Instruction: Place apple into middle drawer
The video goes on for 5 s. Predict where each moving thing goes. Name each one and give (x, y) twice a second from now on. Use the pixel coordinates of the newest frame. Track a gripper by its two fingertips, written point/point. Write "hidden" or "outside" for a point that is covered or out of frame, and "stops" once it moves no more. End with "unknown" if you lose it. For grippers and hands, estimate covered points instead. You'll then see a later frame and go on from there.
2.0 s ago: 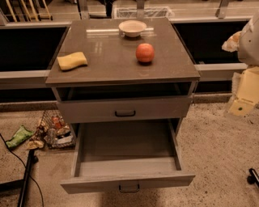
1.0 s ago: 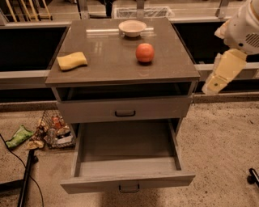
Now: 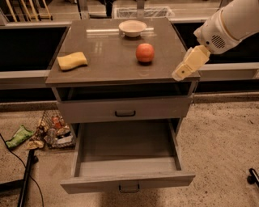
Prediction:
red apple: (145, 53) (145, 53) (145, 53) (145, 53) (145, 53) (145, 53) (145, 53) (141, 54) (138, 50) (137, 50) (137, 52)
robot gripper with yellow fingers: (176, 79)/(173, 74) (165, 76)/(162, 71) (154, 72)/(153, 66) (145, 67)/(145, 58) (139, 64)/(140, 54) (135, 62)/(137, 52) (134, 61)/(136, 51) (132, 59)/(136, 49) (131, 55)/(135, 43) (131, 57)/(135, 43) (131, 59)/(135, 44)

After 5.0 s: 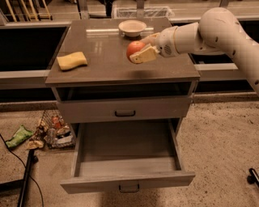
red apple: (137, 52) (134, 64) (133, 82) (131, 101) (133, 109) (137, 116) (143, 132) (146, 140) (145, 141) (143, 144) (142, 146)
robot gripper with yellow fingers: (131, 59)/(135, 44) (129, 74)/(134, 54) (127, 93)/(134, 71) (126, 111)/(133, 90) (127, 118)/(135, 97) (131, 126)/(139, 105) (138, 141)/(146, 122) (141, 148)/(149, 130) (140, 149)/(147, 133) (138, 151)/(145, 135) (137, 153)/(144, 138)

